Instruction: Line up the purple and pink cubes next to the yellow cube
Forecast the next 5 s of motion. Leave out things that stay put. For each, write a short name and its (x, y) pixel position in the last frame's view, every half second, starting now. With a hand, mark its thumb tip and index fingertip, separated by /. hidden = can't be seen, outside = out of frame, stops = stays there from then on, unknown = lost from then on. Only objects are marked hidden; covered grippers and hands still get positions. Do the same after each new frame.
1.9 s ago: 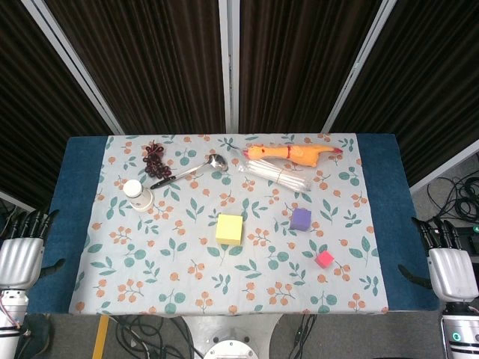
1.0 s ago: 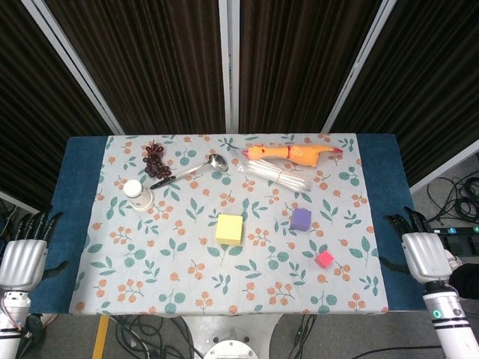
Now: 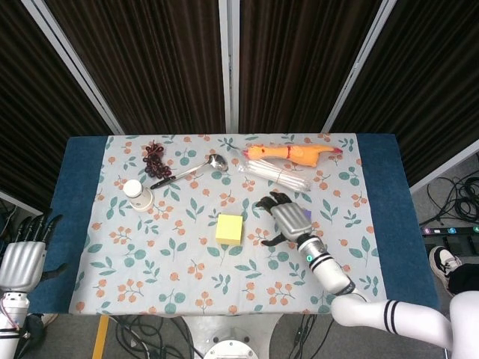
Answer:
yellow cube: (229, 230) (229, 230) (229, 223) (229, 218) stops
purple cube: (301, 219) (301, 219) (301, 219) (301, 219) (301, 219) (301, 219) (301, 219) (300, 219) (283, 214) (261, 214) (252, 215)
right robot hand: (262, 242)/(256, 205) (237, 246)/(231, 208) (236, 237)/(230, 205) (236, 231)/(230, 200) (239, 230)/(231, 192) (290, 223)/(285, 187) (311, 235)/(308, 203) (304, 229)/(302, 208) (288, 223)/(284, 202) (266, 223)/(261, 202) (258, 223)/(253, 203)

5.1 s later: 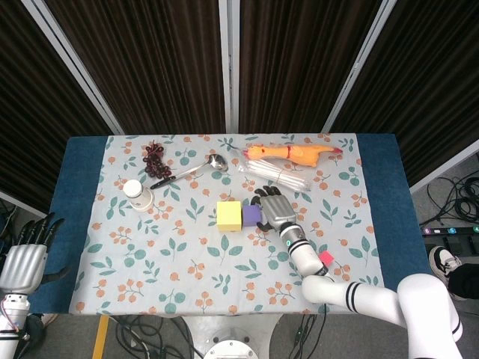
pink cube: (324, 259) (324, 259) (324, 259) (324, 259) (324, 259) (324, 259) (324, 259) (323, 258) (320, 257) (302, 226) (273, 216)
right robot hand: (257, 223)/(251, 203) (254, 224)/(248, 204) (252, 222)/(245, 201) (252, 223)/(244, 201) (259, 223)/(251, 199) (299, 237)/(287, 212) (331, 267)/(312, 241) (334, 267)/(316, 245) (325, 263)/(314, 249) (305, 233)/(299, 218) (275, 223)/(271, 208)

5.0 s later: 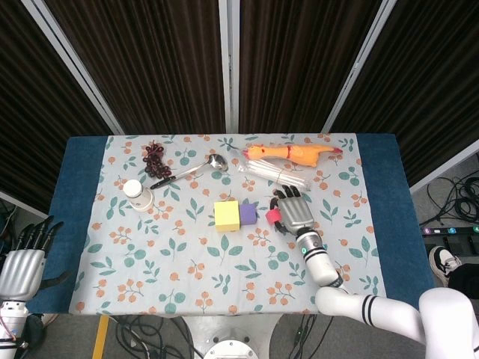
pink cube: (273, 216) (266, 212) (263, 214) (262, 214) (262, 214) (262, 214) (261, 215) (260, 215) (256, 215) stops
right robot hand: (275, 223)/(271, 208) (269, 218)/(265, 203) (266, 221)/(262, 206) (263, 221)/(257, 200) (281, 232)/(275, 209) (276, 236)/(270, 213) (275, 241)/(268, 218) (272, 241)/(266, 218) (268, 240)/(262, 218) (288, 229)/(281, 206) (366, 237)/(364, 208)

